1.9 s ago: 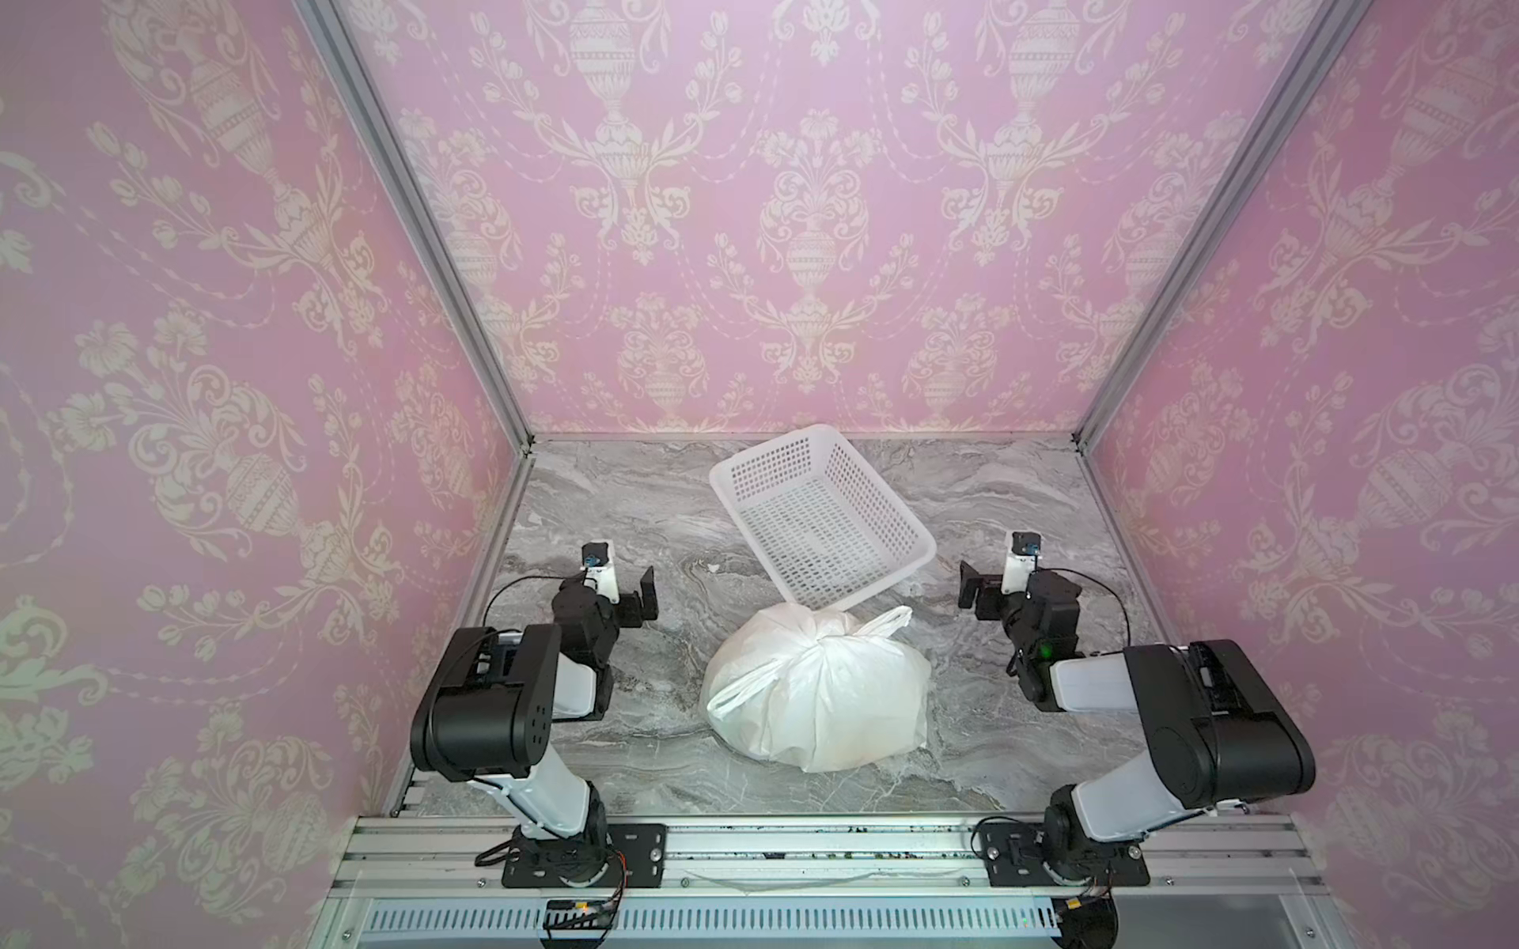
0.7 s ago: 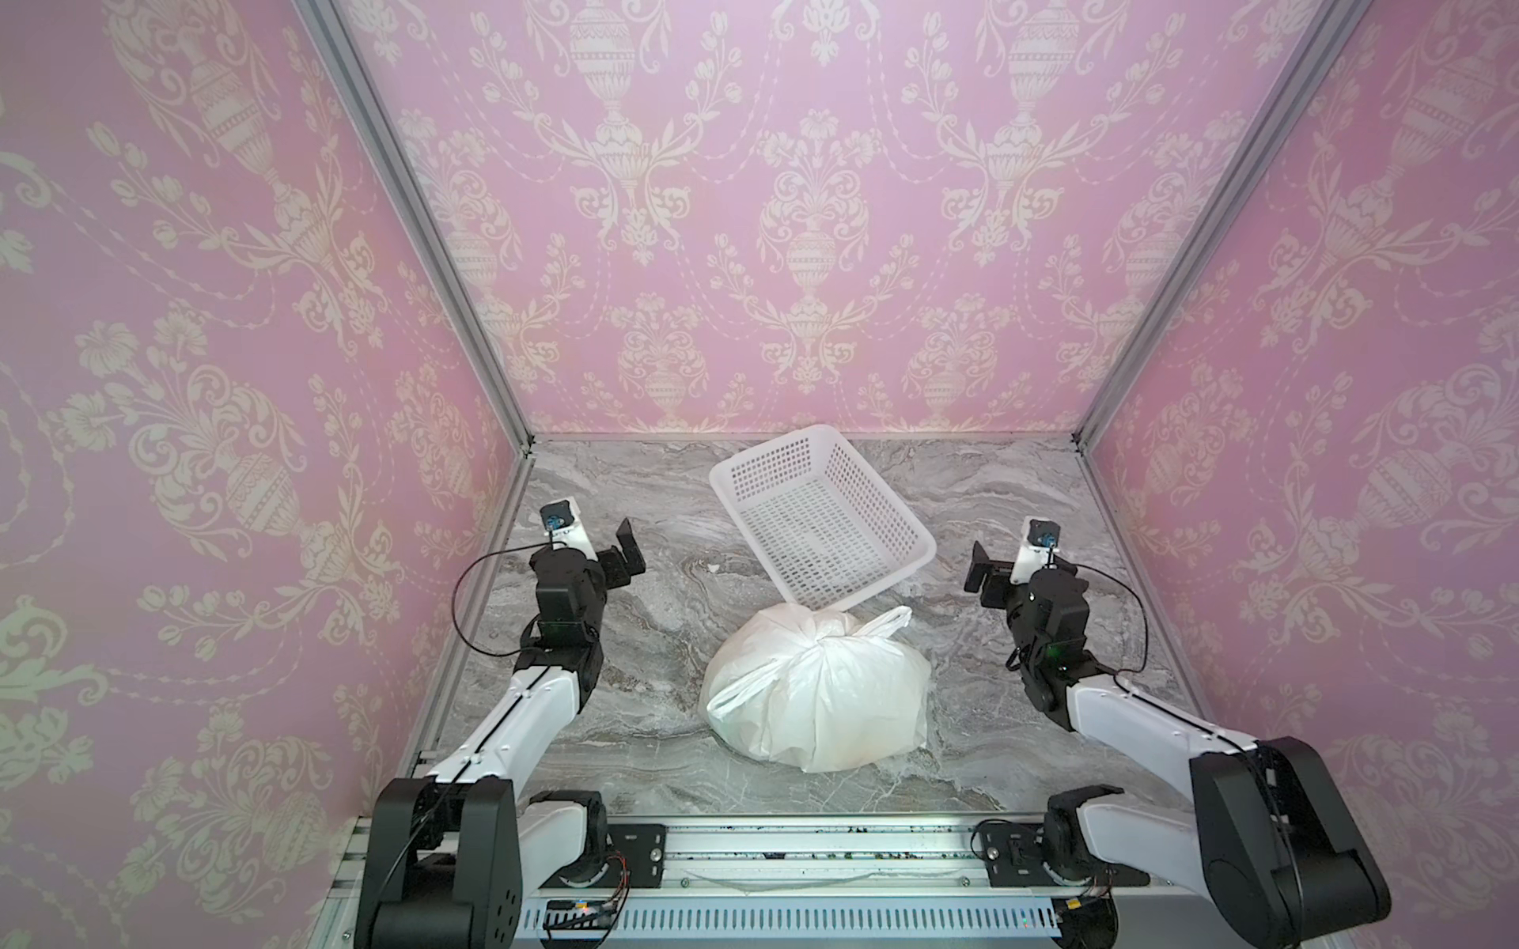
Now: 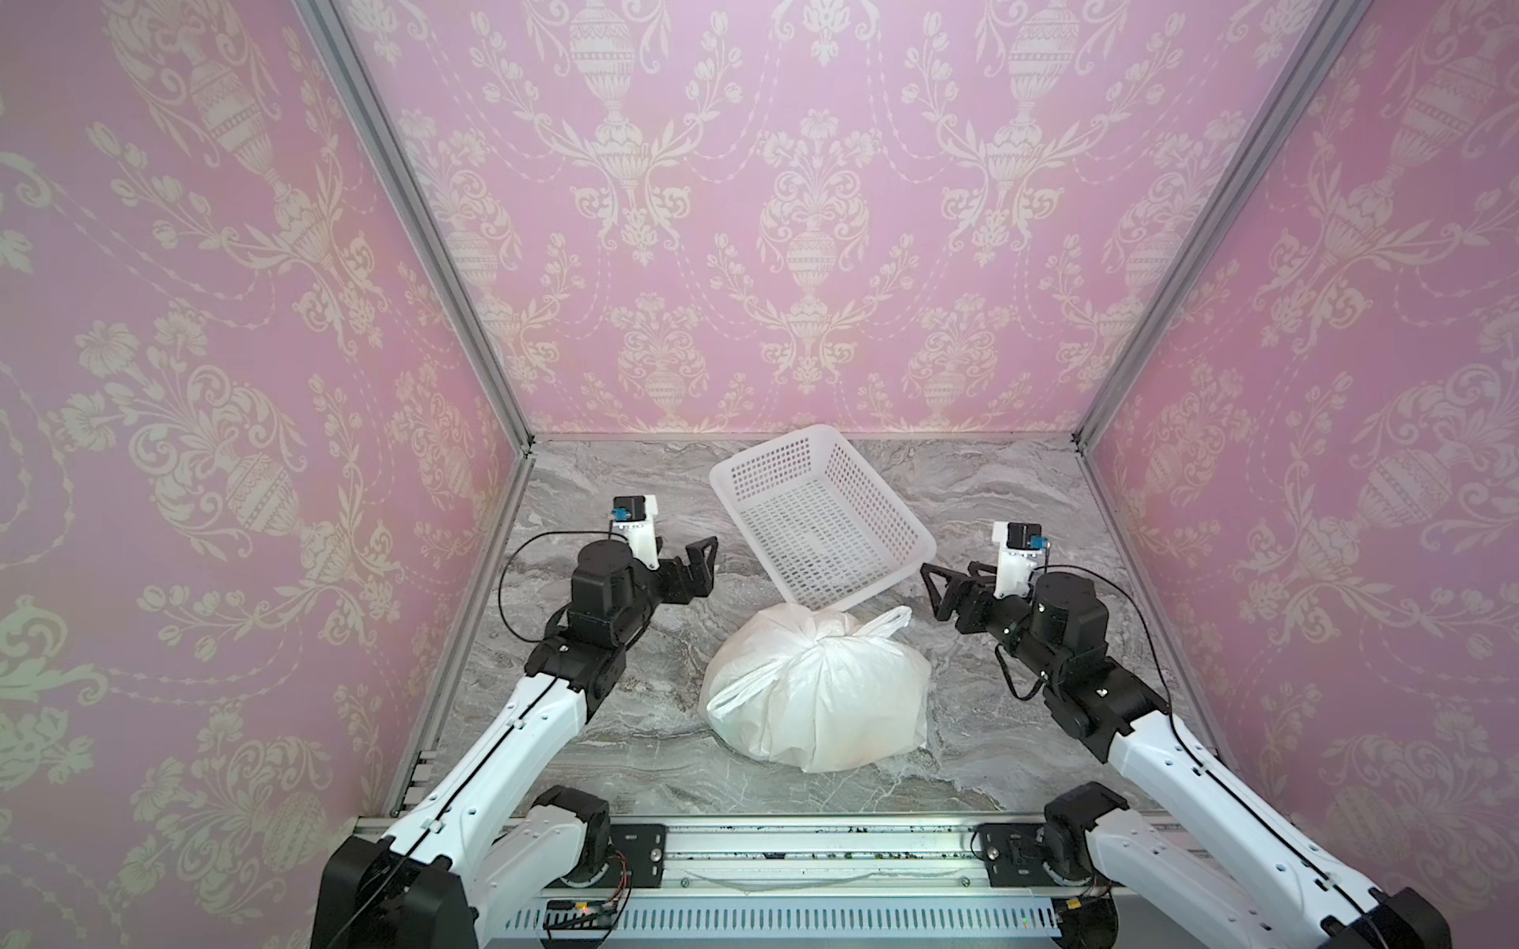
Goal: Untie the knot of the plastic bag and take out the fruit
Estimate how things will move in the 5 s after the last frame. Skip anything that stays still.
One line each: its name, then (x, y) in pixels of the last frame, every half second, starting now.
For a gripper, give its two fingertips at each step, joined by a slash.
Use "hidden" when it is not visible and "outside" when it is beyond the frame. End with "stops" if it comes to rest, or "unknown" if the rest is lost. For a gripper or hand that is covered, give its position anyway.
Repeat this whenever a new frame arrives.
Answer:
white plastic bag: (816, 686) (816, 686) (816, 686) (816, 687) (816, 688) (816, 688) (816, 694) (813, 693) (794, 683) (779, 672) (764, 662)
robot's left gripper: (663, 542)/(716, 542) (696, 587)/(743, 608) (728, 619)/(771, 637) (740, 623)/(787, 651) (753, 633)/(785, 651) (753, 631)/(777, 643) (759, 636)/(805, 660) (774, 643)/(776, 643) (683, 621)/(685, 622) (628, 608)/(630, 608) (658, 598)/(659, 598)
robot's right gripper: (922, 567)/(966, 566) (849, 669)/(888, 638) (832, 671)/(860, 649) (853, 668)/(854, 667) (854, 669)/(855, 668) (857, 668)/(858, 668) (848, 683)/(848, 682) (843, 681)/(844, 680) (867, 667)/(868, 667) (881, 651)/(882, 651) (863, 652)/(903, 623)

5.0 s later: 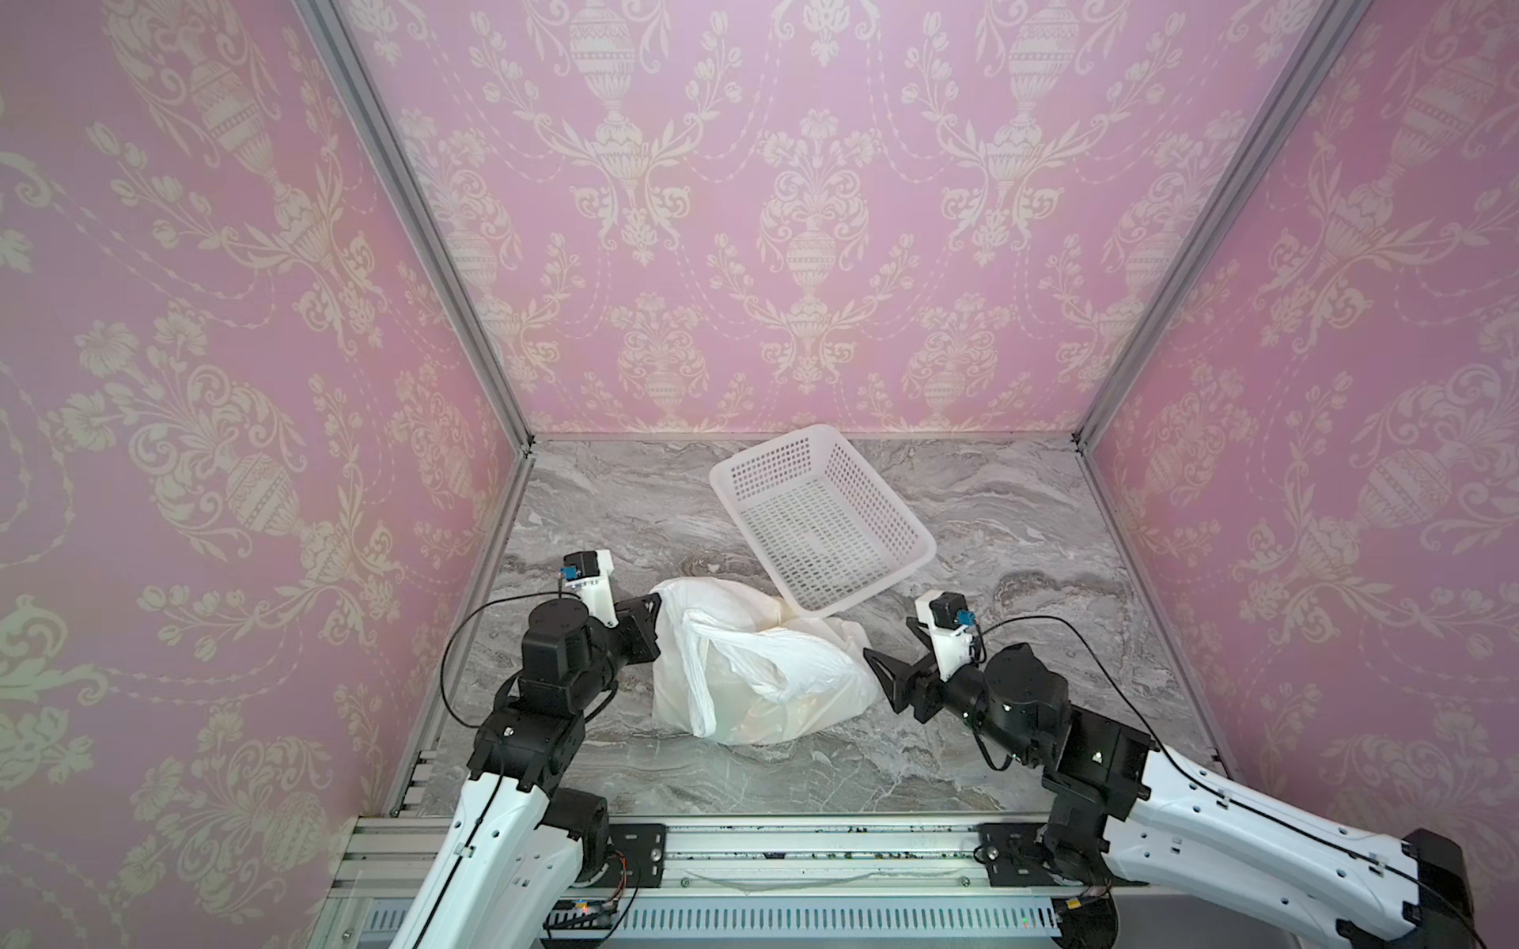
white plastic bag: (764, 662) (758, 662) (761, 656) (767, 648) (772, 642) (778, 639) (779, 641) (771, 644) (755, 636) (688, 569) (617, 493)
robot's left gripper: (658, 598)/(659, 598) (662, 598)/(663, 598) (662, 598)/(663, 597) (630, 599)/(683, 590) (668, 606)/(710, 613) (716, 620)/(767, 656) (711, 612)/(767, 639) (676, 558)/(678, 558) (610, 533)/(612, 533) (551, 470)/(553, 469) (512, 403)/(514, 403)
robot's right gripper: (863, 652)/(903, 623) (738, 667)/(774, 623) (738, 613)/(743, 609) (824, 547)/(825, 547) (859, 540)/(860, 540) (871, 535)/(872, 535) (865, 537)/(866, 537) (844, 551)/(845, 550) (792, 535)/(793, 535) (698, 441)/(698, 441) (681, 384)/(682, 384)

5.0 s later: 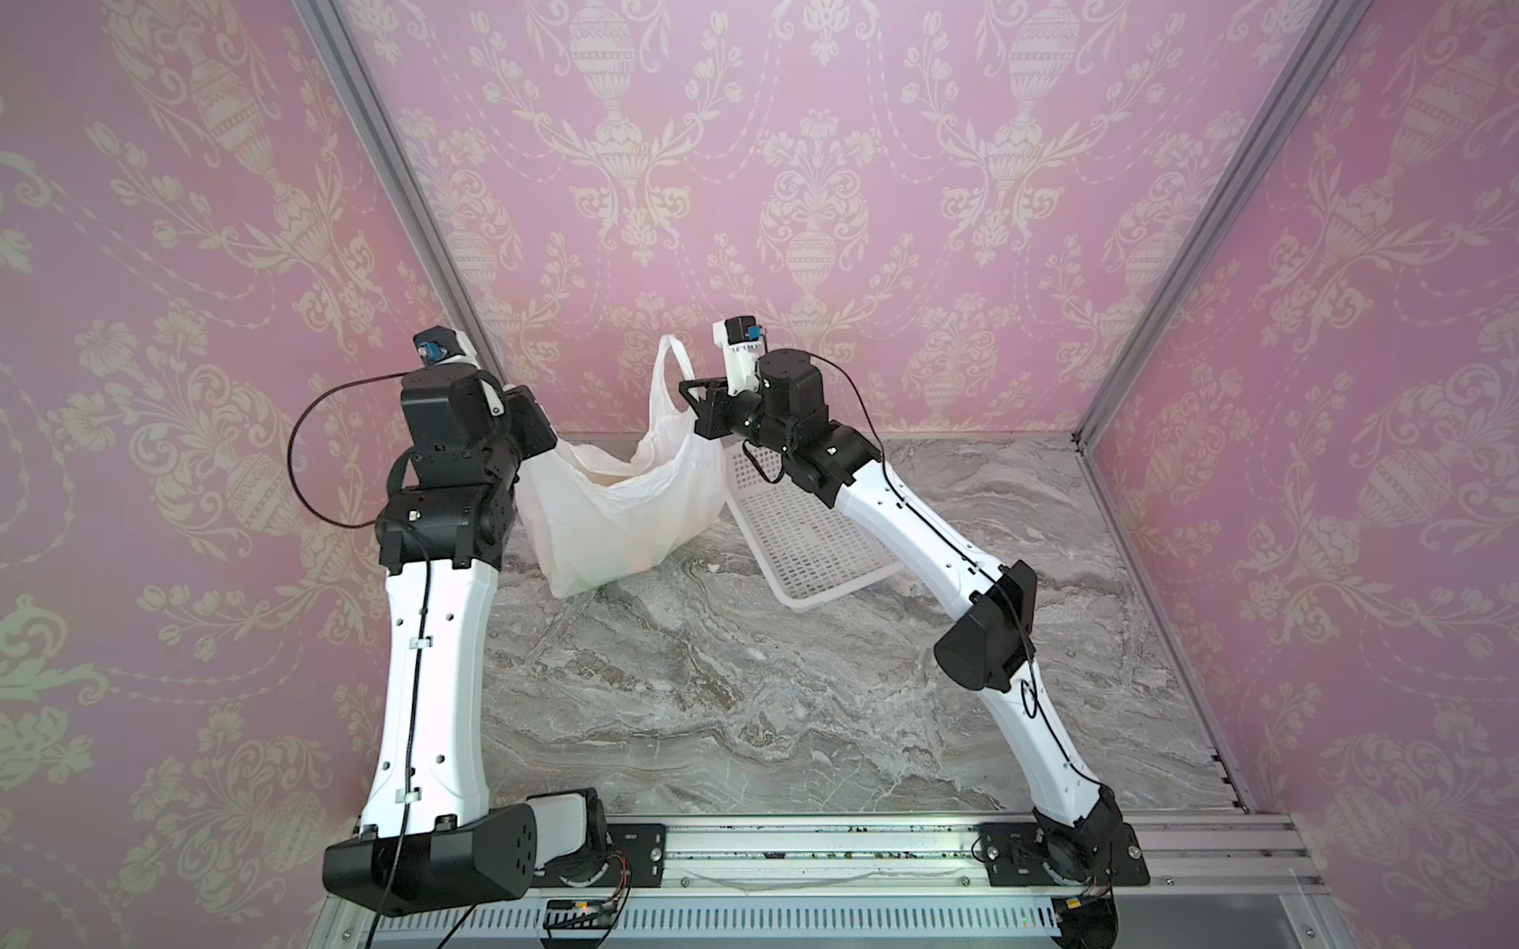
white plastic bag: (617, 493) (635, 531) (647, 556) (650, 560) (648, 559) (647, 558) (648, 558) (653, 558) (665, 566) (672, 573) (680, 580)
robot's left gripper: (512, 403)/(514, 403) (571, 558)/(572, 557) (536, 610)/(574, 589) (501, 525)/(555, 505) (641, 523)/(696, 528) (597, 556)/(654, 551) (700, 541)/(759, 551) (678, 499)/(761, 514) (642, 540)/(711, 556) (636, 543)/(699, 564) (623, 532)/(683, 551)
robot's right gripper: (681, 384)/(682, 384) (710, 486)/(711, 486) (723, 579)/(724, 578) (762, 586)/(762, 586) (732, 580)/(770, 562) (703, 549)/(724, 536) (762, 544)/(763, 544) (771, 544)/(772, 544) (803, 558)/(803, 558) stops

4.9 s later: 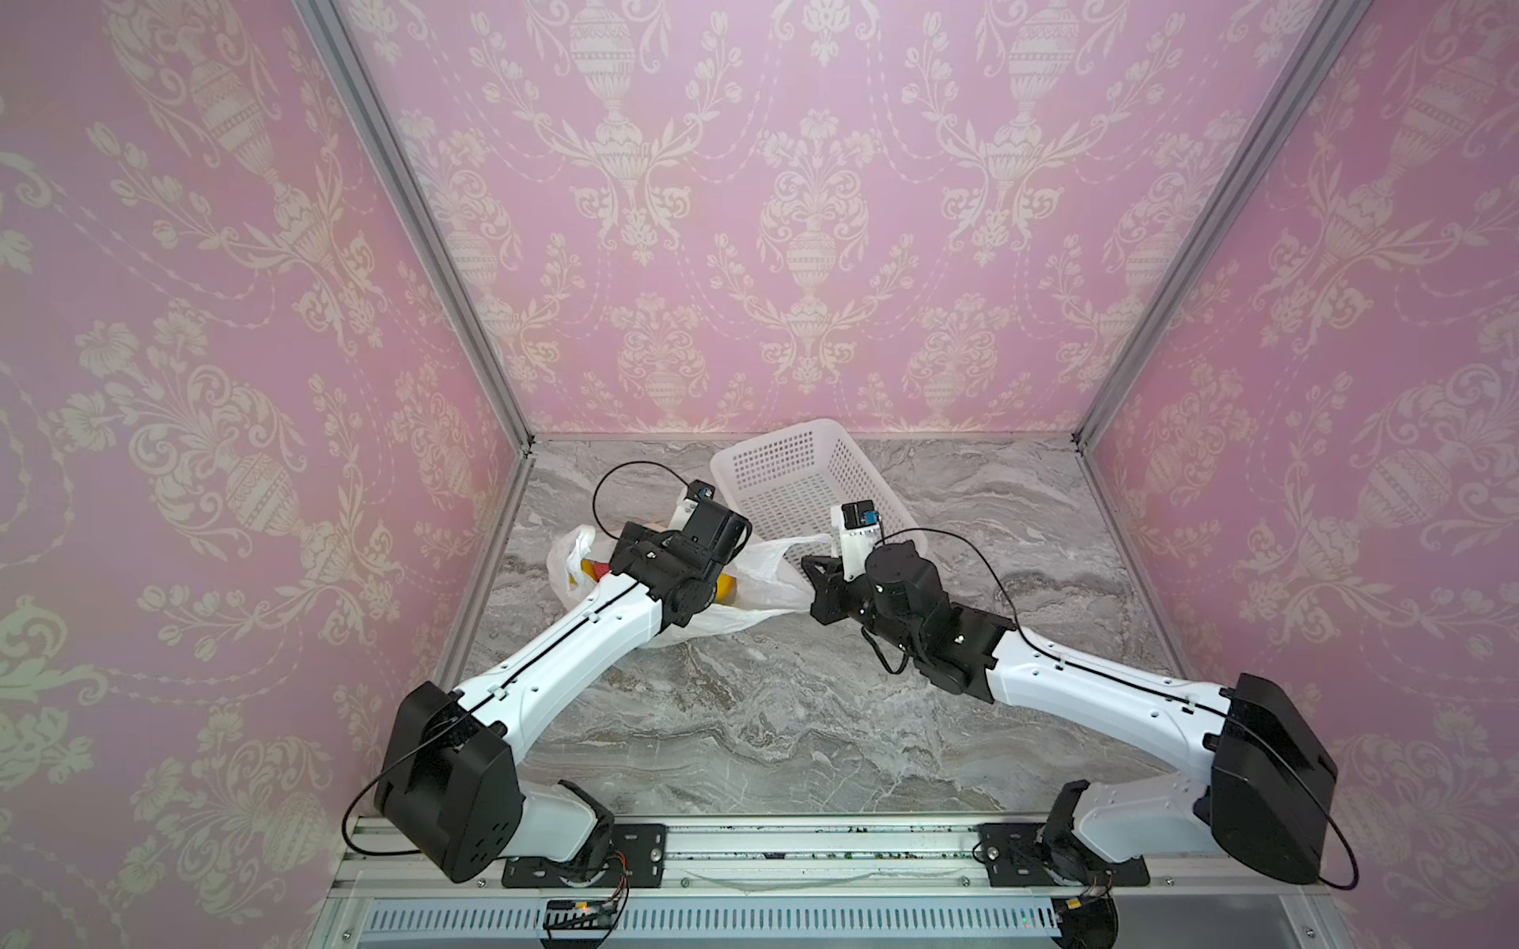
white plastic bag: (676, 579) (693, 586) (688, 560) (679, 584) (678, 605) (677, 622) (679, 626) (683, 632) (694, 647) (699, 660) (683, 661)
large round yellow fruit: (717, 588) (722, 591) (688, 565) (675, 631) (674, 656) (674, 674) (671, 672) (668, 673) (660, 680) stops
green and orange mango: hidden (698, 584) (710, 610) (692, 610) hidden hidden hidden (690, 632) (697, 648) stops
round yellow-orange fruit: hidden (686, 600) (681, 598) (668, 607) hidden hidden hidden hidden (672, 638) stops
small yellow lemon: hidden hidden (729, 584) (722, 588) (720, 596) (719, 603) hidden hidden (745, 645) (745, 647) hidden
red fruit: (600, 569) hidden hidden hidden hidden hidden hidden hidden hidden hidden (657, 610)
robot's left gripper: (626, 540)/(686, 561) (656, 525)/(658, 525) (648, 429)/(650, 429) (670, 480)/(671, 481) (673, 560)/(674, 560) (673, 574)/(675, 575) (617, 589)/(675, 590) (609, 605)/(611, 604) (619, 600)/(621, 600) (628, 598)/(629, 598) (618, 580)/(620, 580)
robot's right gripper: (803, 561)/(804, 561) (805, 569)/(818, 565) (797, 578)/(839, 559) (780, 604)/(823, 575) (756, 650)/(798, 602) (730, 667)/(777, 610) (774, 598)/(776, 597) (789, 612)/(814, 597) (797, 629)/(833, 598) (730, 685)/(769, 635) (728, 634)/(780, 596)

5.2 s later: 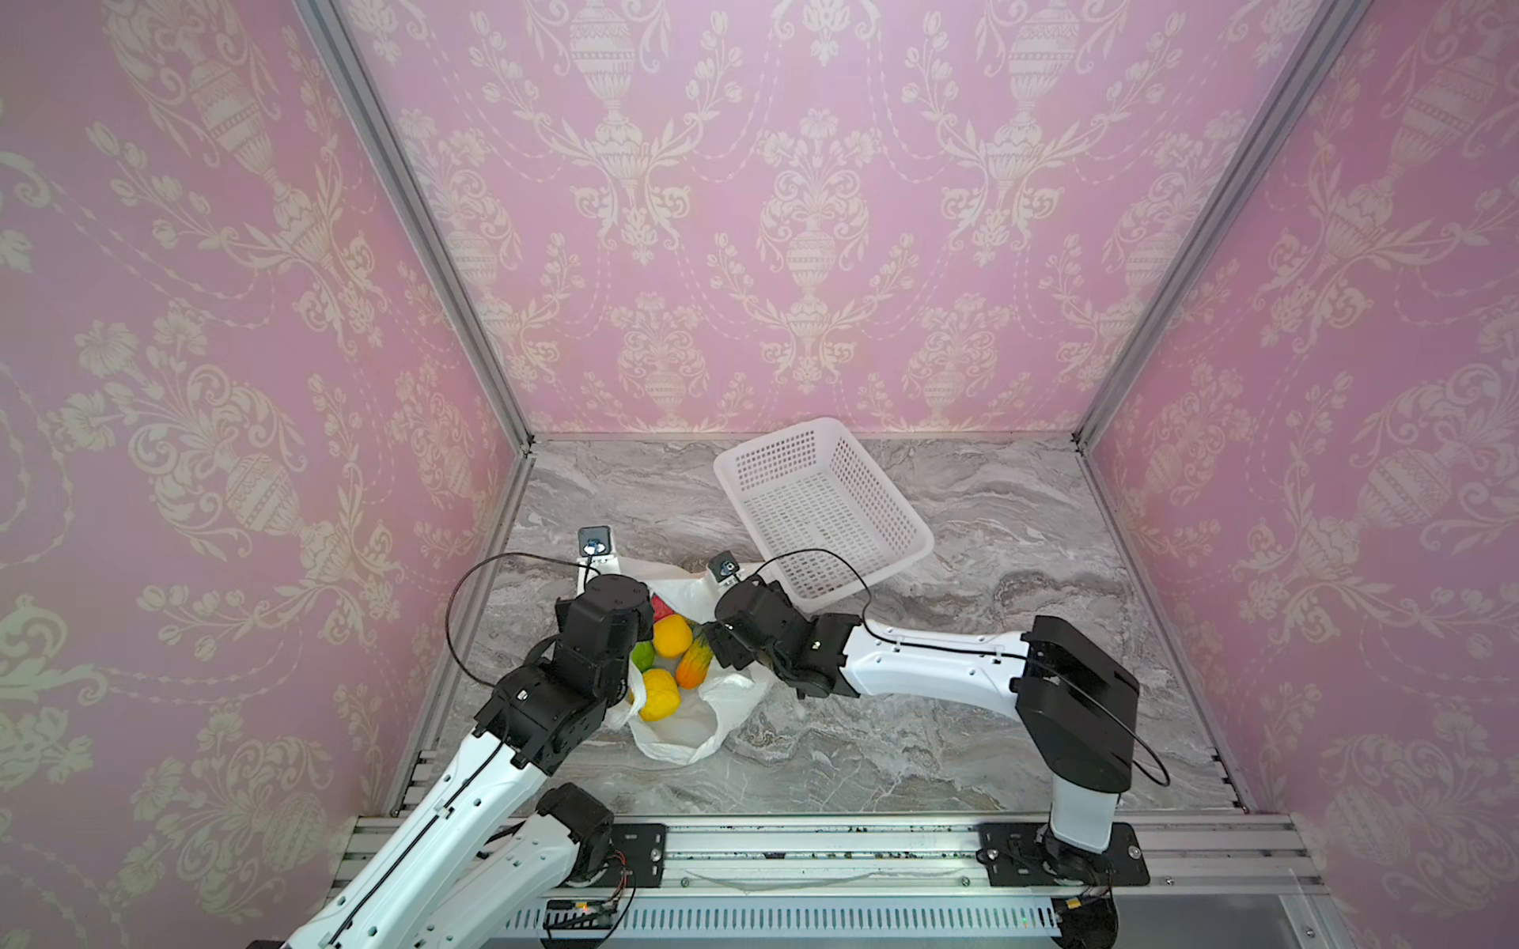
white plastic bag: (672, 660) (664, 616) (664, 618) (666, 631) stops
large round yellow fruit: (657, 693) (675, 669) (680, 672) (691, 683) (696, 682) (694, 677) (693, 676) (699, 673) (748, 631) (849, 535) (870, 532)
green and orange mango: (695, 660) (676, 620) (683, 615) (691, 624) stops
robot's left gripper: (611, 576)/(613, 575) (581, 562)/(583, 562) (590, 527)/(592, 527) (629, 598)/(631, 598) (623, 603)/(624, 603) stops
robot's right gripper: (711, 622)/(753, 594) (679, 522)/(698, 513) (703, 535)/(744, 514) (798, 617)/(844, 584) (730, 705)/(761, 661) (686, 697)/(725, 653) (670, 687)/(705, 653) (679, 682)/(705, 657) (723, 666)/(750, 633) (869, 513)/(902, 507) (834, 505)/(863, 502)

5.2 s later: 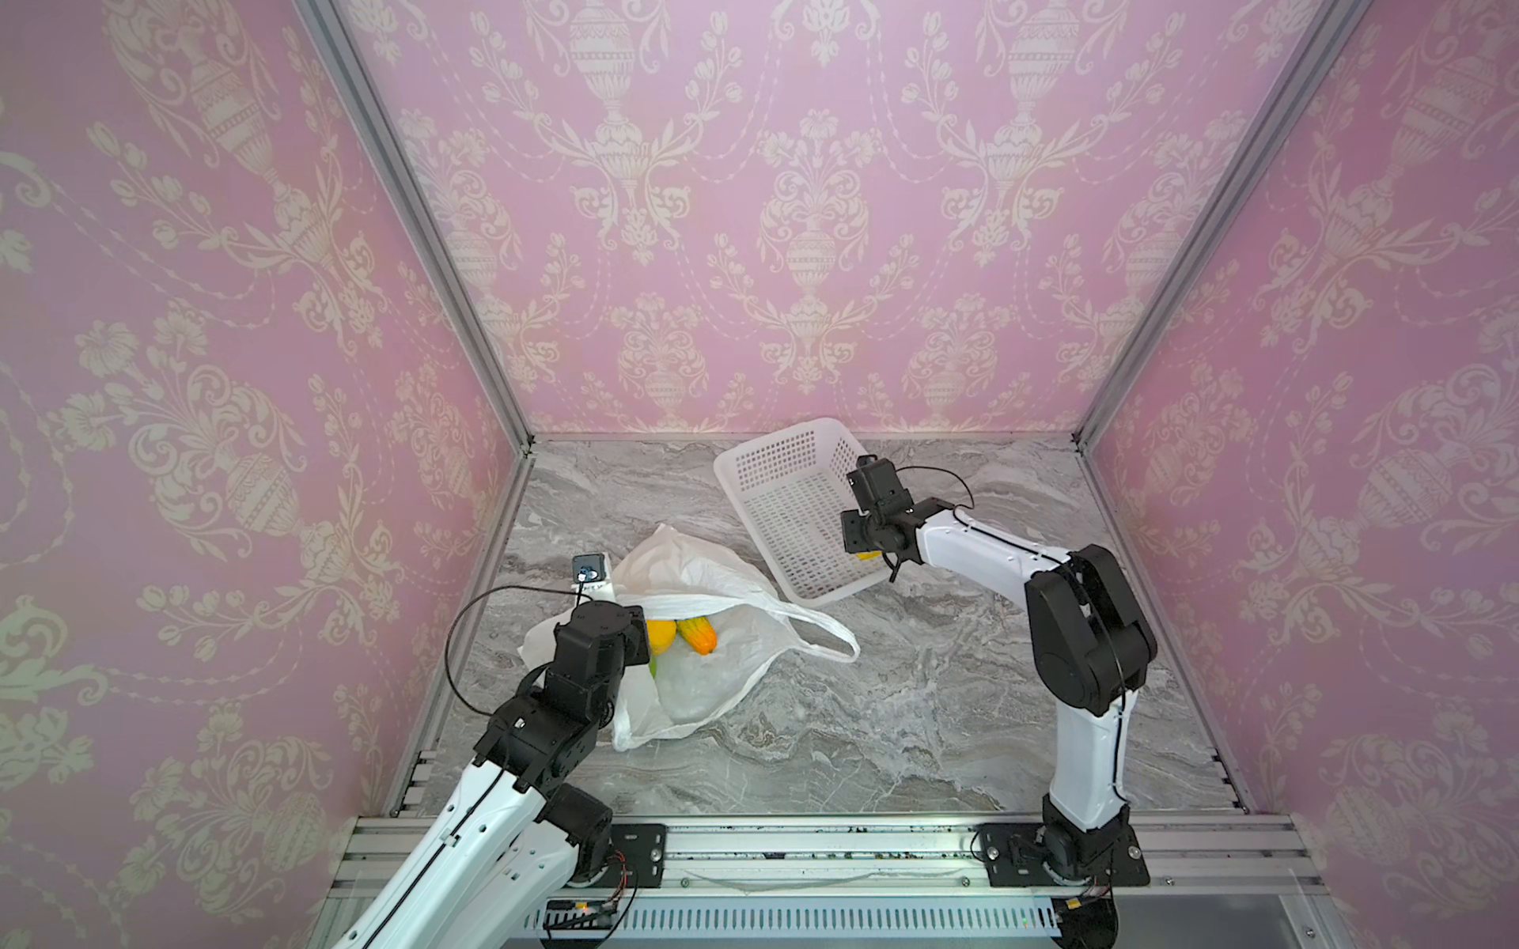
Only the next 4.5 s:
white plastic basket: (819, 512) (843, 532) (856, 545) (865, 553) stops
large round yellow fruit: (866, 543) (898, 584) (908, 599) (906, 613) stops
robot's right gripper: (849, 530)/(878, 525) (880, 570)/(911, 566) (894, 591)/(925, 587) (883, 596)/(927, 592) (862, 597)/(901, 578) (731, 689)/(755, 648) (691, 678)/(715, 646) (681, 647)/(714, 618) (680, 643)/(698, 627) (694, 661)/(711, 642)

